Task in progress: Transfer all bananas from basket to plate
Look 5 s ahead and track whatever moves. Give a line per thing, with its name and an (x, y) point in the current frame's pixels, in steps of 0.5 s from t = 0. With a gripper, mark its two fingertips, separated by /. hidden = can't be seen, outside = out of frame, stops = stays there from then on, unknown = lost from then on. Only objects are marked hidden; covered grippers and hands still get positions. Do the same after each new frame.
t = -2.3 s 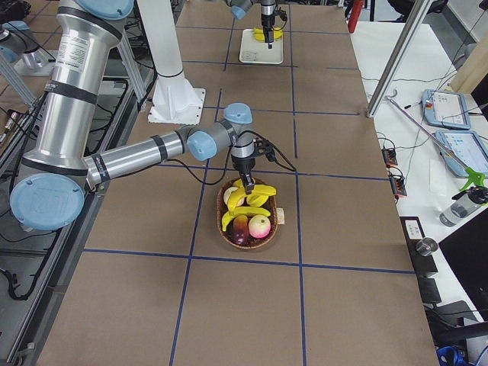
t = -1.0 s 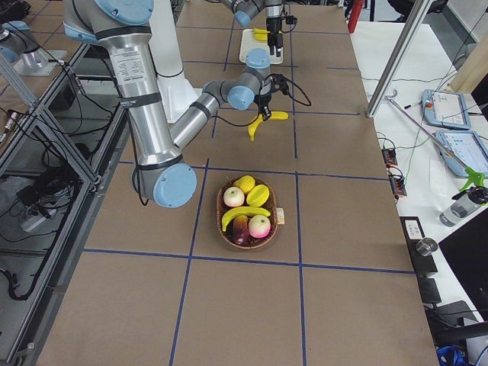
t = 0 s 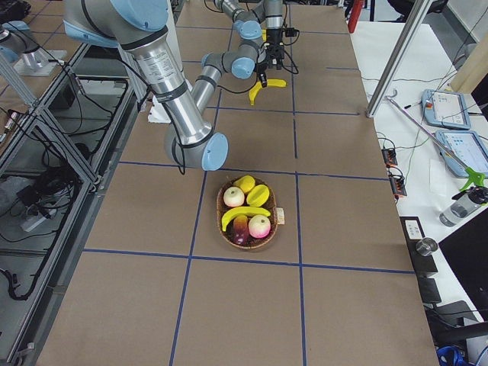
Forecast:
yellow banana: (264, 85) (262, 83) (261, 81) (260, 79) (263, 81) (266, 83) (270, 70) (276, 50) (275, 34) (271, 30) (267, 26)
robot's left gripper: (271, 69)/(279, 70) (270, 73)/(278, 75) (269, 76)/(276, 78) (270, 78)/(274, 79) (269, 78)/(272, 79) (270, 78)/(273, 79) (277, 67)/(281, 68) (283, 43)/(286, 44) (278, 30)/(281, 31) (276, 26)/(279, 27) (278, 17)/(279, 20)
robot's right gripper: (263, 81)/(264, 86) (260, 76)/(261, 81) (259, 74)/(261, 80) (259, 74)/(260, 79) (259, 72)/(261, 79) (257, 66)/(261, 81) (257, 68)/(261, 84) (261, 86)/(265, 102) (266, 107)/(270, 121) (267, 122)/(274, 136) (267, 124)/(274, 138)

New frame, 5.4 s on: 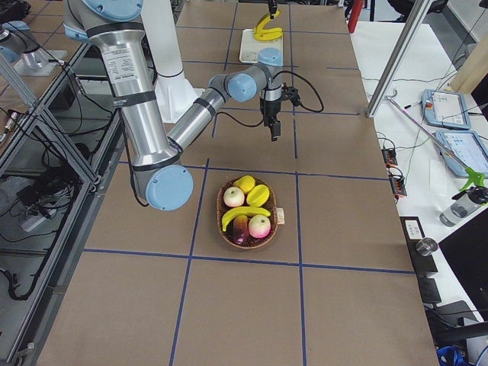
yellow banana: (264, 23) (264, 28) (264, 33) (265, 38) (265, 41) stops
robot's left gripper: (271, 14)/(272, 18) (264, 19)/(264, 25) (262, 26)/(262, 31) (265, 27)/(265, 34) (273, 17)/(271, 30) (277, 20)/(275, 32) (273, 30)/(272, 40) (270, 35)/(270, 45) stops
robot's right gripper: (267, 126)/(274, 140) (266, 128)/(274, 142) (266, 129)/(274, 142) (266, 129)/(274, 142) (267, 129)/(274, 142) (265, 133)/(272, 147) (251, 151)/(259, 166) (242, 173)/(252, 189) (230, 186)/(243, 201) (224, 196)/(237, 208) (222, 202)/(234, 212)

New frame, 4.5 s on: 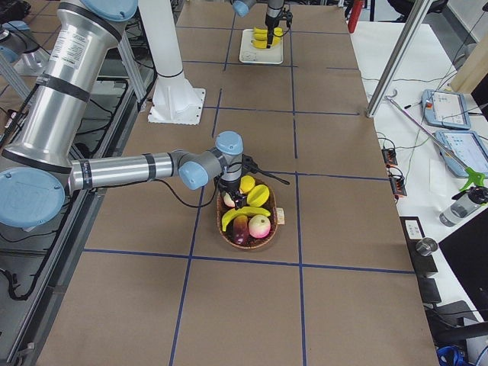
greenish-yellow banana: (244, 213) (244, 213) (244, 213) (244, 212) (244, 211) (244, 211) (248, 206) (255, 198) (267, 178) (278, 155) (277, 125)
robot's left gripper: (269, 37)/(268, 47) (268, 37)/(268, 48) (268, 37)/(268, 48) (268, 37)/(268, 48) (268, 37)/(268, 48) (268, 37)/(268, 48) (268, 37)/(268, 48) (268, 37)/(268, 48) (270, 41)/(269, 51) (268, 52)/(269, 59) (270, 60)/(270, 64)
robot's right gripper: (224, 196)/(237, 208) (222, 202)/(234, 212) (224, 205)/(236, 215) (223, 208)/(234, 218) (223, 211)/(233, 219) (225, 212)/(232, 217) (228, 209)/(235, 214) (234, 202)/(240, 207) (248, 183)/(254, 189) (261, 155)/(266, 161) (261, 122)/(265, 129)

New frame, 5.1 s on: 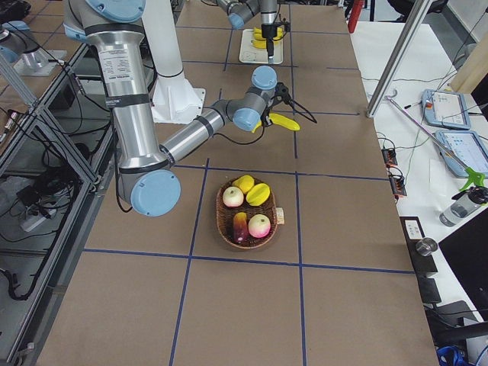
greenish-yellow banana: (277, 120) (273, 107) (269, 93) (267, 85) (267, 82) (267, 79) (268, 78) (268, 78) (269, 72) (270, 64) (270, 55)
robot's left gripper: (270, 60)/(271, 64) (272, 61)/(273, 63) (275, 68)/(278, 68) (272, 74)/(276, 74) (266, 81)/(269, 81) (264, 83)/(267, 83) (265, 84)/(267, 83) (267, 82)/(269, 82) (270, 81)/(272, 81) (276, 70)/(279, 72) (272, 55)/(273, 59)
robot's right gripper: (260, 118)/(264, 125) (253, 100)/(257, 107) (249, 89)/(253, 95) (248, 82)/(252, 88) (248, 78)/(252, 85) (247, 75)/(251, 82) (247, 73)/(252, 83) (247, 71)/(254, 89) (249, 85)/(256, 102) (259, 103)/(263, 122) (263, 126)/(266, 145)

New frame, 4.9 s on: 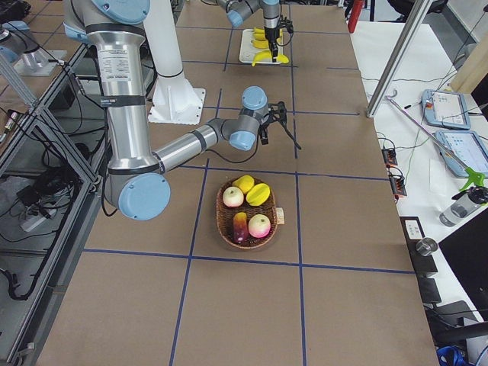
greenish-yellow banana: (270, 56) (269, 46) (270, 38) (272, 37) (266, 45) stops
robot's left gripper: (273, 58)/(274, 61) (271, 44)/(271, 48) (272, 35)/(271, 40) (274, 35)/(273, 40) (268, 42)/(267, 48) (269, 40)/(269, 46) (271, 35)/(269, 47) (276, 26)/(272, 39) (279, 4)/(274, 13) outside outside
robot's right gripper: (263, 123)/(266, 141) (263, 143)/(268, 160) (258, 148)/(266, 164) (258, 147)/(266, 164) (257, 147)/(266, 163) (258, 147)/(266, 163) (258, 147)/(266, 163) (258, 150)/(266, 167) (260, 169)/(271, 187) (258, 212)/(268, 235) (247, 231)/(252, 257)

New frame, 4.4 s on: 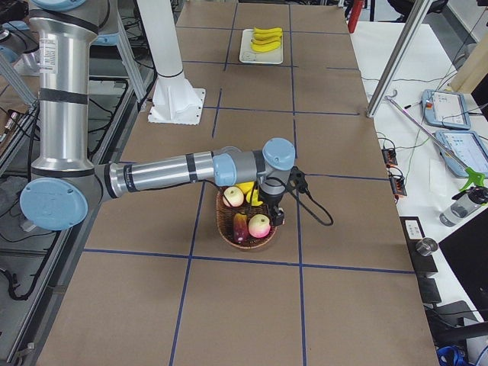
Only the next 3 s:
robot's right gripper: (260, 200)/(271, 221) (247, 230)/(254, 256) stops

